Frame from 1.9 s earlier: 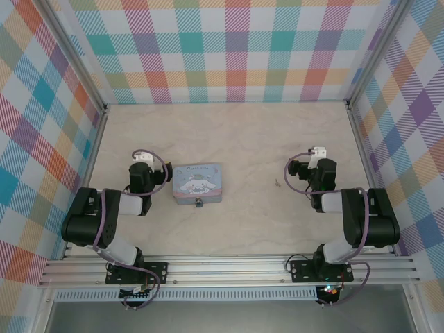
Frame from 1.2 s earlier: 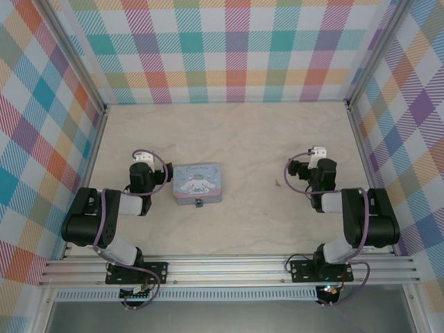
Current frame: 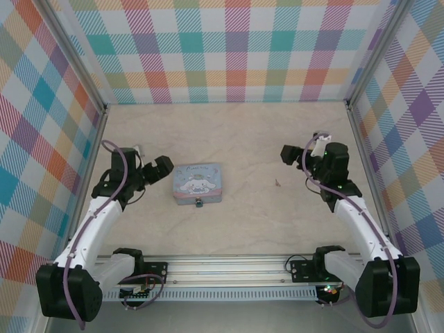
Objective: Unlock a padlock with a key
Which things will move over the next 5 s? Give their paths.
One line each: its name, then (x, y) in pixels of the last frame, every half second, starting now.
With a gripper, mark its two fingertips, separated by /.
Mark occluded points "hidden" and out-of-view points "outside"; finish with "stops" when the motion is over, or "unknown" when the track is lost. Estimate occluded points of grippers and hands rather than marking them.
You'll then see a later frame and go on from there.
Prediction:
blue cartoon tin box: (198, 184) (201, 183) (209, 180) (219, 176) (223, 174) stops
small blue padlock: (199, 203) (201, 202) (209, 199) (218, 194) (221, 192) stops
small metal key: (277, 183) (277, 183) (277, 183) (277, 183) (277, 183) (277, 183) hidden hidden hidden (261, 169) (245, 158)
robot's left gripper: (150, 172)/(170, 163) (172, 192)/(190, 181) (187, 188)/(204, 179) (200, 170)/(217, 161) (199, 162)/(218, 155) (194, 160)/(213, 154) (194, 161)/(213, 155) (193, 162)/(213, 156) (191, 160)/(211, 153) (205, 152)/(217, 144) (227, 140)/(234, 136)
robot's right gripper: (287, 145)/(308, 148) (275, 163)/(296, 167) (272, 169)/(293, 174) (274, 174)/(288, 177) (274, 181)/(284, 183) (274, 181)/(282, 182) (276, 184)/(281, 184) (277, 183)/(278, 183) (276, 180)/(277, 180) (263, 166)/(263, 166) (242, 149)/(242, 149)

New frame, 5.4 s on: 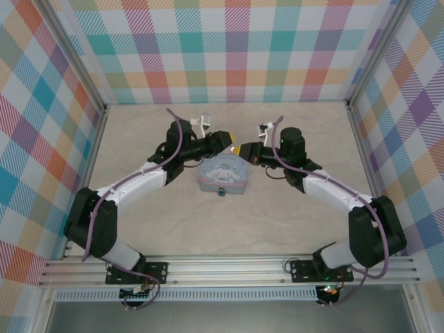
blue cartoon tin box: (223, 174) (223, 174) (223, 174) (223, 174) (223, 174) (223, 174) (223, 174) (225, 173) (231, 167) (232, 161) (232, 161)
small blue padlock: (221, 192) (221, 192) (221, 192) (221, 192) (221, 192) (221, 192) (221, 192) (223, 191) (227, 186) (225, 178) (225, 178)
small metal key: (232, 148) (232, 142) (232, 136) (232, 133) (232, 134) (231, 134) (235, 139) (241, 147) (243, 148) (244, 155) (240, 161)
robot's left gripper: (232, 140)/(236, 138) (234, 139)/(234, 139) (232, 122)/(232, 122) (232, 122)/(232, 122) (232, 122)/(232, 122) (231, 122)/(232, 122) (207, 134)/(221, 134) (203, 183)/(220, 179) (213, 173)/(228, 169) (208, 162)/(224, 158) (205, 177)/(220, 178)
robot's right gripper: (235, 148)/(235, 148) (234, 147)/(235, 148) (239, 137)/(242, 135) (233, 131)/(235, 129) (231, 131)/(231, 131) (231, 131)/(231, 131) (236, 140)/(237, 140) (243, 150)/(244, 150) (245, 150)/(246, 150) (248, 156)/(248, 156) (242, 162)/(242, 162)

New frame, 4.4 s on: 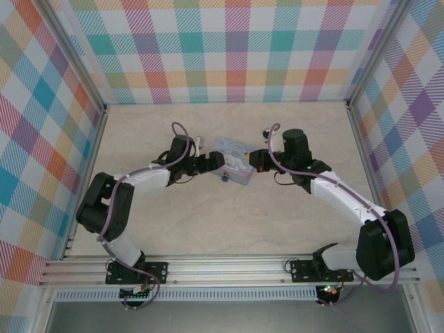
blue cartoon tin box: (232, 161) (232, 161) (232, 161) (232, 161) (232, 161) (232, 161) (232, 160) (232, 160) (233, 159) (238, 159) (245, 161)
small metal key: (245, 153) (240, 160) (238, 162) (238, 162) (238, 161) (238, 161) (237, 160) (238, 158) (243, 163) (251, 179) (245, 185)
robot's left gripper: (209, 163)/(225, 160) (204, 174)/(219, 174) (212, 178)/(227, 183) (216, 176)/(230, 181) (217, 174)/(231, 180) (222, 174)/(235, 181) (223, 174)/(233, 179) (226, 175)/(230, 177) (226, 176)/(230, 178) (230, 175)/(235, 176) (236, 173)/(241, 174)
robot's right gripper: (247, 155)/(248, 155) (243, 161)/(243, 161) (240, 161)/(241, 161) (241, 162)/(241, 162) (241, 162)/(241, 162) (240, 162)/(240, 162) (239, 161)/(240, 161) (240, 161)/(240, 161) (246, 160)/(246, 160) (252, 181)/(252, 180) (247, 187)/(248, 187)

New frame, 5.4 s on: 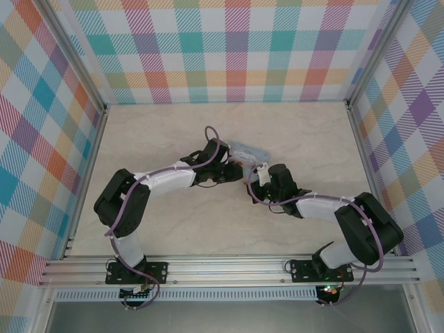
blue cartoon tin box: (246, 162) (246, 162) (245, 162) (245, 162) (245, 162) (245, 161) (245, 160) (243, 158) (243, 156) stops
small metal key: (245, 182) (245, 180) (246, 179) (248, 178) (249, 177) (248, 176) (248, 174) (248, 172) (247, 171) stops
robot's left gripper: (240, 174)/(244, 174) (240, 177)/(244, 176) (242, 174)/(245, 173) (242, 173)/(246, 172) (242, 173)/(245, 171) (242, 173)/(246, 171) (243, 171)/(246, 169) (242, 169)/(245, 168) (241, 168)/(244, 166) stops
robot's right gripper: (247, 184)/(247, 184) (247, 183)/(248, 183) (249, 184)/(249, 184) (250, 180)/(250, 180) (250, 180)/(251, 180) (250, 180)/(250, 180) (250, 177)/(250, 177) (248, 175)/(249, 175) (247, 174)/(247, 174) stops

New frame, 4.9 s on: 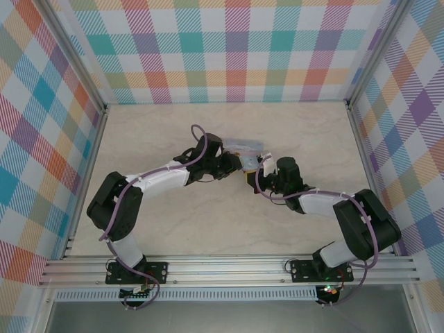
small blue padlock: (241, 161) (239, 160) (240, 160) (240, 160) (239, 159) (234, 165) (233, 167) (232, 168) (232, 170) stops
small metal key: (246, 169) (244, 168) (245, 167) (244, 166) (243, 165) (239, 169) (236, 170) (235, 172) stops
robot's left gripper: (240, 167)/(243, 165) (239, 165)/(242, 164) (240, 166)/(243, 165) (240, 166)/(243, 164) (239, 169)/(245, 166) (227, 169)/(238, 161) (227, 167)/(234, 159) (228, 167)/(234, 160) (228, 170)/(233, 163) (232, 173)/(236, 168) (233, 172)/(236, 168)
robot's right gripper: (245, 172)/(246, 172) (244, 171)/(244, 171) (245, 170)/(245, 170) (243, 168)/(243, 168) (243, 166)/(243, 166) (241, 168)/(241, 168) (237, 170)/(238, 170) (237, 173)/(237, 173) stops

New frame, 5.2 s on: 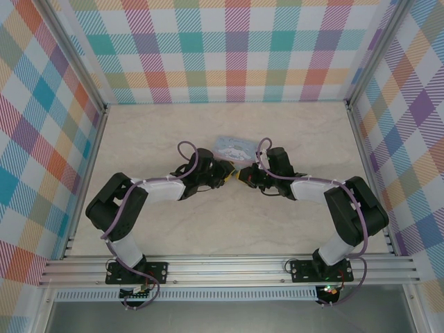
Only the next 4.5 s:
robot's right gripper: (237, 175)/(237, 175) (237, 175)/(237, 175) (237, 172)/(242, 175) (248, 167)/(262, 165) (255, 162)/(278, 153) (249, 174)/(270, 157) (240, 184)/(249, 167) (238, 178)/(244, 166) (239, 177)/(243, 170) (238, 173)/(240, 170)

